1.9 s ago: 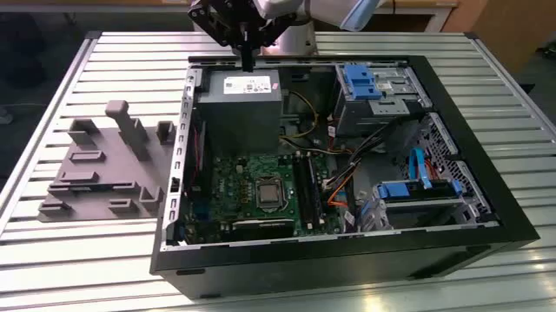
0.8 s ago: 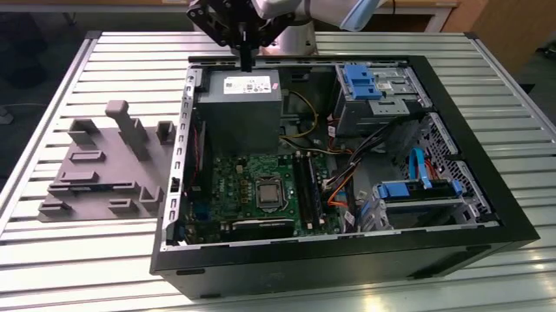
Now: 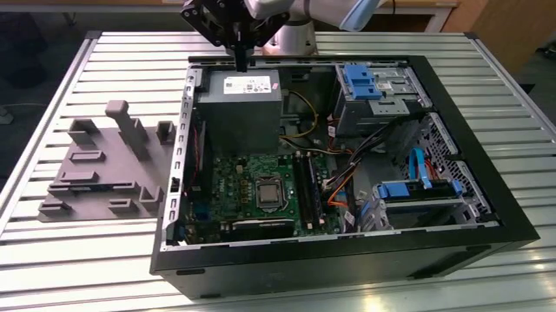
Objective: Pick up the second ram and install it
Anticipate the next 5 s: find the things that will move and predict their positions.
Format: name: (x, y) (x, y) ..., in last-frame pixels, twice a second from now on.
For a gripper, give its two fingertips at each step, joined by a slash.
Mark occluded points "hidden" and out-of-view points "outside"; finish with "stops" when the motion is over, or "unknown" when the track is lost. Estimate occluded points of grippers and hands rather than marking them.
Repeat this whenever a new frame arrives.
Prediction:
gripper: (244, 75)/(244, 75) (241, 75)/(240, 75) (238, 76)/(238, 76) (236, 76)/(236, 76) (234, 76)/(233, 76) (232, 76)/(232, 76) (230, 76)/(230, 76) (229, 76)/(229, 76) stops

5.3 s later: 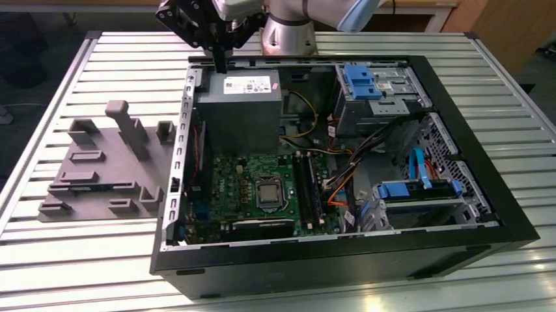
gripper: (225, 77)/(225, 77) (224, 77)/(223, 77) (223, 77)/(222, 77) (222, 77)/(221, 77) (220, 77)/(220, 77) (219, 77)/(219, 77) (218, 77)/(218, 77) (217, 77)/(216, 77) stops

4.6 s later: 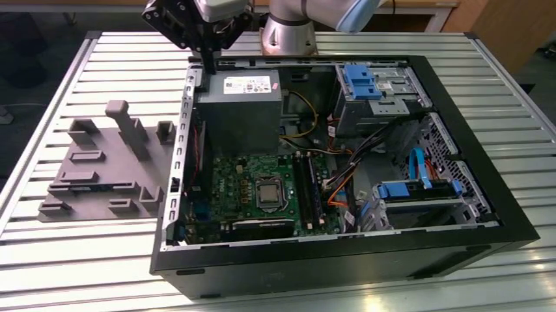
gripper: (214, 78)/(214, 78) (213, 78)/(212, 78) (211, 78)/(211, 78) (210, 78)/(210, 78) (209, 78)/(208, 78) (208, 78)/(207, 78) (206, 78)/(206, 78) (205, 78)/(204, 78) stops

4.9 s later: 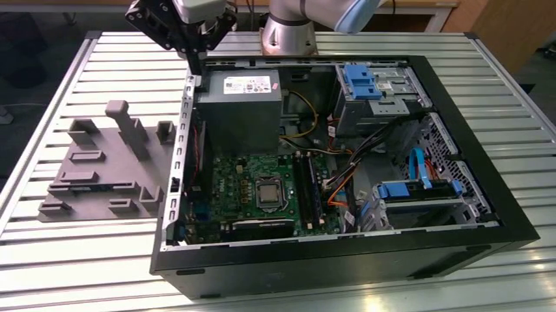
gripper: (201, 78)/(201, 78) (200, 79)/(199, 79) (198, 79)/(198, 79) (197, 79)/(196, 79) (195, 79)/(195, 79) (194, 79)/(193, 79) (192, 79)/(192, 79) (190, 79)/(190, 79) (187, 79)/(187, 79) (184, 79)/(184, 79) (181, 79)/(181, 79)

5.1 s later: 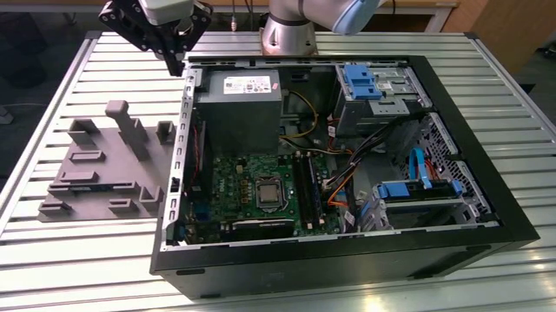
gripper: (181, 79)/(180, 79) (179, 80)/(178, 80) (178, 80)/(178, 80) (177, 80)/(176, 80) (175, 80)/(175, 80) (174, 80)/(173, 80) (173, 80)/(172, 80) (171, 80)/(171, 80) stops

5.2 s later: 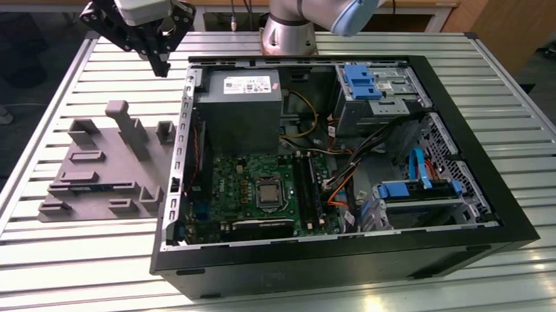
gripper: (166, 80)/(166, 80) (165, 80)/(164, 80) (163, 80)/(163, 80) (162, 80)/(161, 80) (160, 81)/(160, 80) (158, 81)/(157, 81) (152, 81)/(152, 81) (146, 81)/(146, 81) (143, 83)/(143, 83) stops

